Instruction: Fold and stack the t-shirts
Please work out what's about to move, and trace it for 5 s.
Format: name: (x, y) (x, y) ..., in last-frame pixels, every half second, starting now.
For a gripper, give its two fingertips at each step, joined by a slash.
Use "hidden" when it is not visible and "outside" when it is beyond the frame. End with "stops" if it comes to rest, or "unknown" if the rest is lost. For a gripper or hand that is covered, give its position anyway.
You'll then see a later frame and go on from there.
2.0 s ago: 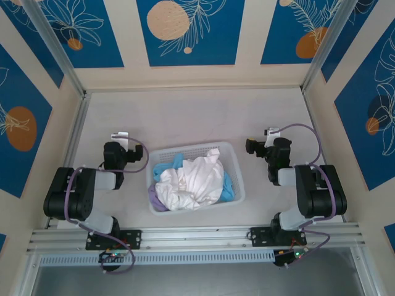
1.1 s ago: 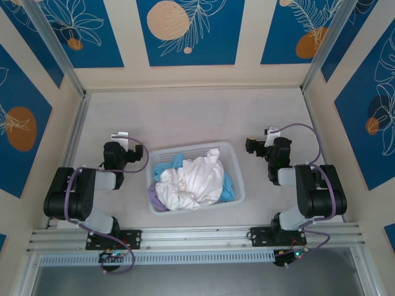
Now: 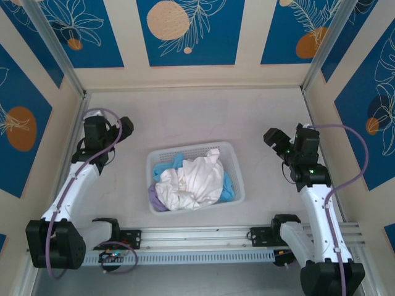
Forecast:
white printed t-shirt: (191, 181) (191, 181) (191, 181) (197, 163) (177, 128) (146, 130) (153, 157) (158, 163) (160, 167) (164, 167) (165, 167)
white plastic laundry basket: (195, 178) (195, 178) (195, 178) (194, 169) (208, 150) (256, 128) (289, 122) (302, 110) (302, 107) stops
robot's left gripper: (108, 134)/(126, 122) (160, 153)/(181, 152) (189, 177)/(198, 181) (200, 157)/(200, 157) (165, 86)/(165, 86) (123, 87)/(123, 87) (161, 131)/(161, 131) (170, 141)/(170, 141) (180, 140)/(184, 140) (148, 142)/(168, 137) (117, 191)/(133, 177)
robot's right gripper: (270, 133)/(284, 145) (238, 165)/(254, 174) (238, 173)/(253, 180) (239, 174)/(243, 176) (248, 162)/(250, 163) (284, 156)/(285, 158) (301, 153)/(301, 155) (305, 135)/(305, 137) (300, 121)/(304, 138) (236, 135)/(251, 148) (200, 144)/(217, 149)

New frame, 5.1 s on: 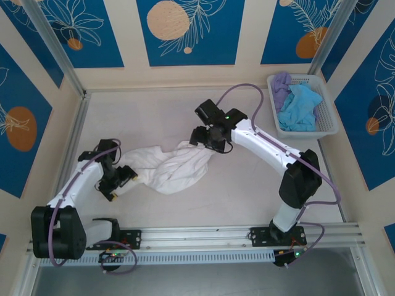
white printed t-shirt: (165, 167) (165, 167) (166, 167) (176, 153) (186, 138) (192, 123) (191, 134) (201, 148) (201, 147) (201, 144) (195, 135)
robot's left gripper: (117, 195)/(132, 181) (122, 194)/(132, 186) (127, 183)/(127, 183) (131, 140)/(131, 140) (125, 94)/(125, 94) (114, 64)/(114, 64) (126, 55)/(128, 54) (132, 114)/(149, 105) (145, 184)/(161, 177) (155, 184)/(155, 183) (138, 121)/(138, 121)
robot's right gripper: (196, 143)/(213, 148) (195, 154)/(199, 154) (200, 154)/(201, 154) (213, 138)/(214, 138) (237, 99)/(237, 99) (255, 76)/(256, 76) (253, 69)/(254, 69) (246, 105)/(261, 111) (237, 162)/(249, 168) (235, 165)/(247, 171) (241, 162)/(253, 170)

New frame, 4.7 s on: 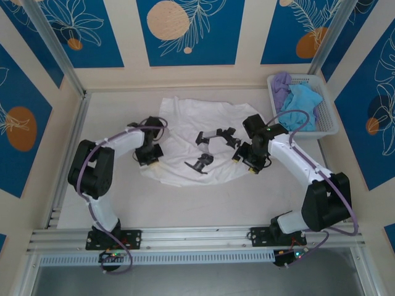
white printed t-shirt: (201, 142) (190, 128) (190, 128) (190, 128) (190, 129) (191, 129) (192, 128) (193, 129) (193, 130) (193, 131) (191, 128)
robot's left gripper: (153, 163)/(153, 163) (125, 104)/(135, 97) (141, 146)/(151, 139) (154, 161)/(165, 151) (161, 155)/(168, 150) (157, 135)/(157, 135) (179, 128)/(191, 125) (147, 145)/(160, 138) (154, 158)/(163, 153) (160, 152)/(160, 152) (152, 151)/(152, 151)
robot's right gripper: (238, 161)/(250, 169) (243, 163)/(255, 171) (243, 167)/(252, 173) (240, 169)/(246, 173) (244, 171)/(244, 171) (251, 157)/(251, 157) (262, 157)/(262, 157) (259, 159)/(259, 160) stops

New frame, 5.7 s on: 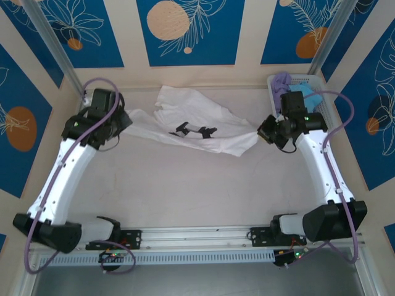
white printed t-shirt: (189, 123) (184, 123) (186, 107) (185, 126) (178, 153) (171, 181) (171, 183) (177, 167) (181, 147) stops
robot's left gripper: (120, 120)/(120, 120) (123, 149)/(123, 149) (109, 60)/(109, 60) (101, 191)/(101, 191) (82, 189)/(96, 173) (116, 163)/(127, 155) (129, 171)/(138, 164) (152, 133)/(161, 128) (154, 112)/(166, 104) (129, 127)/(139, 119) (131, 142)/(139, 137)
robot's right gripper: (261, 135)/(261, 135) (255, 137)/(256, 138) (268, 69)/(269, 69) (246, 185)/(246, 185) (239, 187)/(251, 194) (204, 131)/(211, 134) (190, 133)/(195, 135) (216, 120)/(221, 124) (224, 95)/(231, 103) (209, 135)/(220, 140) (216, 182)/(228, 186)

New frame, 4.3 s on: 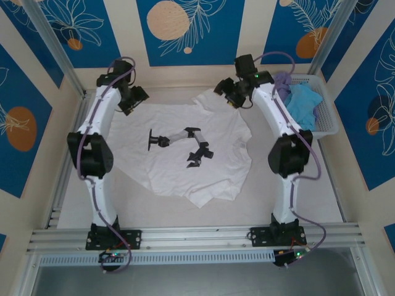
robot's left gripper: (133, 111)/(145, 101) (131, 141)/(140, 135) (134, 146)/(141, 141) (135, 146)/(141, 143) (136, 145)/(139, 144) (136, 147)/(136, 147) (131, 150)/(131, 150) (128, 160)/(128, 160) (123, 162)/(123, 162) stops
robot's right gripper: (217, 94)/(228, 102) (217, 179)/(230, 183) (214, 183)/(227, 187) (213, 185)/(225, 188) (211, 187)/(223, 190) (203, 197)/(214, 199) (201, 206)/(210, 206) (203, 206)/(204, 206) (194, 206)/(196, 206) (197, 206)/(203, 206) (196, 207)/(196, 207)

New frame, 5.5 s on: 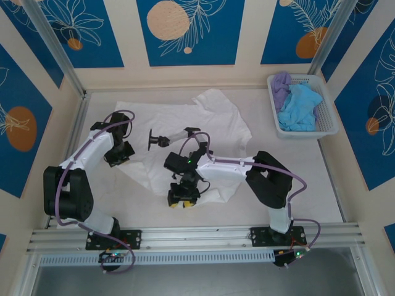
white printed t-shirt: (181, 147) (181, 147) (181, 147) (181, 147) (181, 147) (182, 149) (186, 154) (185, 151) (184, 147) (182, 143) (182, 142)
robot's left gripper: (123, 162)/(123, 162) (123, 162)/(123, 162) (123, 162)/(123, 162) (123, 162)/(123, 162) (123, 161)/(123, 161) (118, 170)/(118, 170) (112, 184)/(112, 184) (109, 191)/(109, 191) (110, 162)/(110, 162) (108, 155)/(108, 155) (104, 155)/(106, 153)
robot's right gripper: (174, 206)/(184, 206) (205, 195)/(213, 197) (216, 192)/(225, 195) (216, 193)/(221, 195) (217, 192)/(217, 193) (222, 195)/(223, 196) (239, 215)/(240, 215) (244, 204)/(245, 205) (246, 155)/(246, 155) (243, 142)/(244, 142) (242, 138)/(243, 139)

